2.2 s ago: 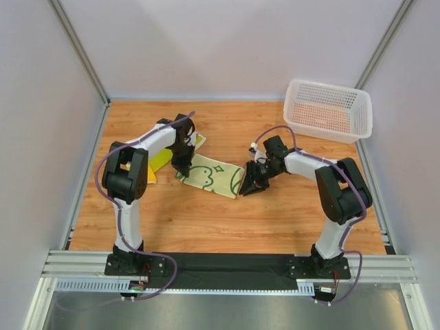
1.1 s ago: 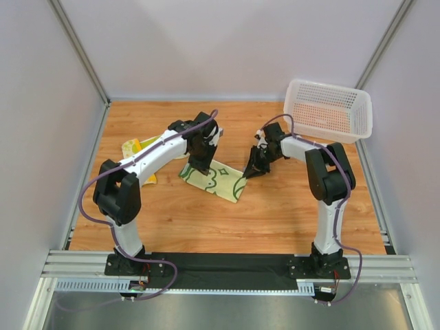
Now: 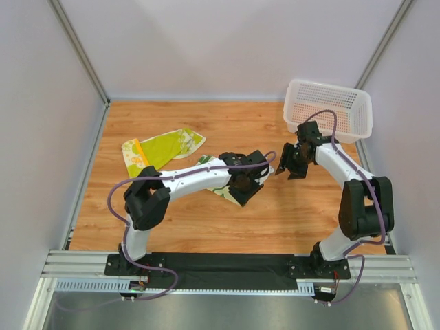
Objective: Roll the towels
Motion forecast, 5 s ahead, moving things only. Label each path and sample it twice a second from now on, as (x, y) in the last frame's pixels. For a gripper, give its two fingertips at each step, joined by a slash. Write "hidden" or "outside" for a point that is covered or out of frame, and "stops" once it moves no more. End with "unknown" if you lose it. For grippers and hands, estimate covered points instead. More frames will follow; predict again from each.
pale green patterned towel: (225, 181) (225, 181) (225, 180) (224, 179) (224, 178) (222, 178) (221, 179) (219, 179) (217, 179) stops
robot's left gripper: (240, 201)/(244, 205) (242, 202)/(248, 207) (243, 202)/(245, 205) (240, 199)/(240, 199) (241, 196)/(241, 196) (238, 193)/(238, 193) (236, 193)/(236, 193) (232, 189)/(232, 189) (219, 195)/(219, 195) (217, 198)/(217, 198) (216, 198)/(216, 198)
robot's right gripper: (277, 174)/(288, 178) (281, 177)/(293, 182) (280, 180)/(291, 185) (260, 177)/(273, 186) (243, 179)/(253, 188) (246, 175)/(248, 177) (252, 173)/(255, 174) (258, 168)/(270, 174) (249, 168)/(255, 170) (226, 180)/(229, 181) (227, 184)/(229, 185)

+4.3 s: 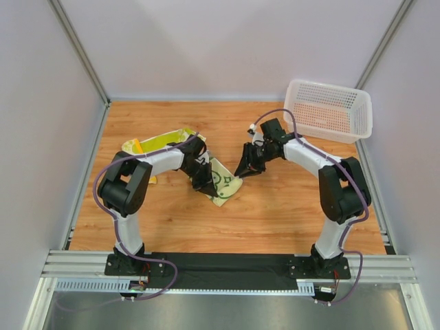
pale green patterned towel: (215, 178) (215, 178) (216, 179) (216, 179) (216, 179) (216, 179) (216, 179) (215, 178) (217, 179) (225, 190) (225, 193)
robot's left gripper: (217, 196)/(217, 196) (216, 199)/(216, 199) (216, 198)/(216, 198) (201, 191)/(210, 190) (223, 195)/(231, 201) (220, 196)/(228, 202) (217, 198)/(226, 204) (215, 197)/(222, 203) (215, 195)/(217, 197) (229, 210)/(230, 211) (230, 202)/(231, 202)
robot's right gripper: (235, 175)/(238, 177) (226, 181)/(228, 182) (230, 183)/(232, 184) (231, 183)/(233, 184) (231, 183)/(233, 184) (231, 184)/(233, 185) (231, 185)/(233, 186) (230, 182)/(232, 182) (234, 179)/(236, 180) (249, 171)/(252, 173) (251, 173)/(255, 175)

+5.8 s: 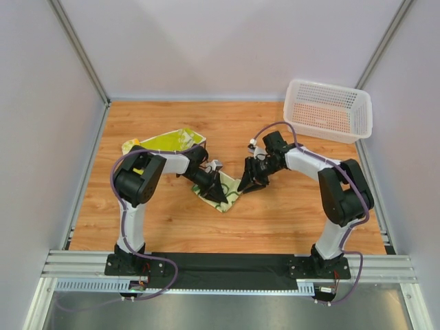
pale green patterned towel: (219, 190) (215, 187) stops
robot's left gripper: (227, 204)/(227, 203) (224, 201)/(224, 201) (222, 199)/(222, 199) (221, 197)/(221, 197) (221, 196)/(221, 195) (211, 199)/(214, 197) (207, 182)/(212, 183) (218, 193)/(224, 196) (219, 197)/(225, 200) (216, 197)/(225, 202) (215, 197)/(222, 202)
robot's right gripper: (238, 191)/(242, 192) (233, 193)/(242, 196) (227, 188)/(236, 192) (221, 184)/(229, 189) (224, 187)/(227, 188) stops

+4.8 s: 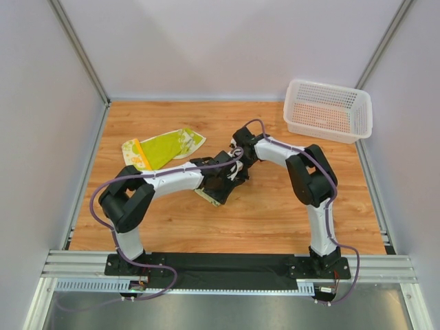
pale green patterned towel: (213, 185) (214, 183) (217, 184) (221, 196) (220, 197) (217, 195) (216, 193) stops
robot's left gripper: (215, 197)/(224, 203) (216, 198)/(218, 199) (219, 197)/(221, 198) (224, 210)/(226, 211) (221, 208)/(222, 208) (217, 206)/(218, 205) (217, 205)/(218, 204) (210, 196)/(212, 195) (216, 188)/(219, 190) (215, 201)/(217, 202) (210, 197)/(221, 204)
robot's right gripper: (223, 188)/(227, 189) (224, 185)/(231, 188) (232, 179)/(243, 185) (236, 180)/(247, 186) (240, 184)/(251, 191) (228, 194)/(238, 200) (221, 194)/(228, 197) stops

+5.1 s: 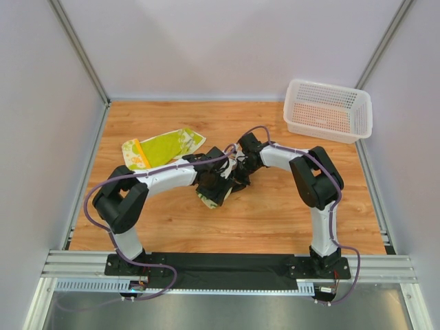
pale green patterned towel: (215, 190) (215, 190) (219, 193) (225, 199) (224, 196) (223, 192) (222, 189) (221, 185) (220, 183) (224, 175) (238, 141)
robot's left gripper: (210, 197)/(221, 204) (213, 200)/(216, 202) (220, 204)/(222, 206) (217, 208)/(220, 209) (217, 206)/(219, 205) (218, 201)/(219, 199) (217, 198)/(219, 196) (216, 194)/(217, 192) (215, 192)/(215, 190) (213, 192)/(216, 188) (200, 183)/(210, 176)
robot's right gripper: (223, 193)/(225, 194) (222, 193)/(225, 194) (229, 192)/(236, 196) (241, 183)/(250, 189) (243, 187)/(254, 193) (229, 194)/(238, 199) (220, 190)/(229, 195) (216, 189)/(224, 194) (217, 183)/(222, 189) (219, 184)/(219, 185) (219, 157)/(220, 158)

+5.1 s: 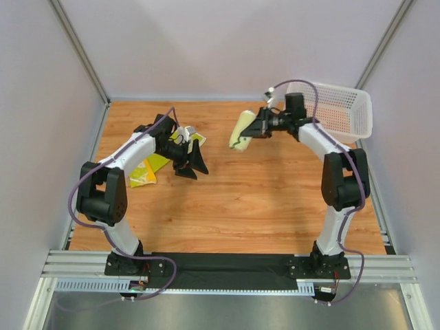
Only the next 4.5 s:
pale green patterned towel: (243, 131) (268, 124) (293, 117) (302, 112) (301, 111) (302, 112) (302, 113) (302, 113) (300, 112) (298, 110)
robot's left gripper: (198, 178)/(208, 173) (195, 188)/(206, 183) (196, 189)/(205, 184) (201, 180)/(211, 175) (204, 180)/(213, 175) (203, 185)/(212, 180) stops
robot's right gripper: (241, 135)/(242, 135) (309, 93)/(310, 93) (306, 109)/(306, 109) (300, 119)/(301, 120) (295, 112)/(303, 119) (296, 114)/(308, 124) (302, 114)/(315, 125) (305, 107)/(316, 118) (302, 107)/(308, 113) (299, 101)/(303, 107)

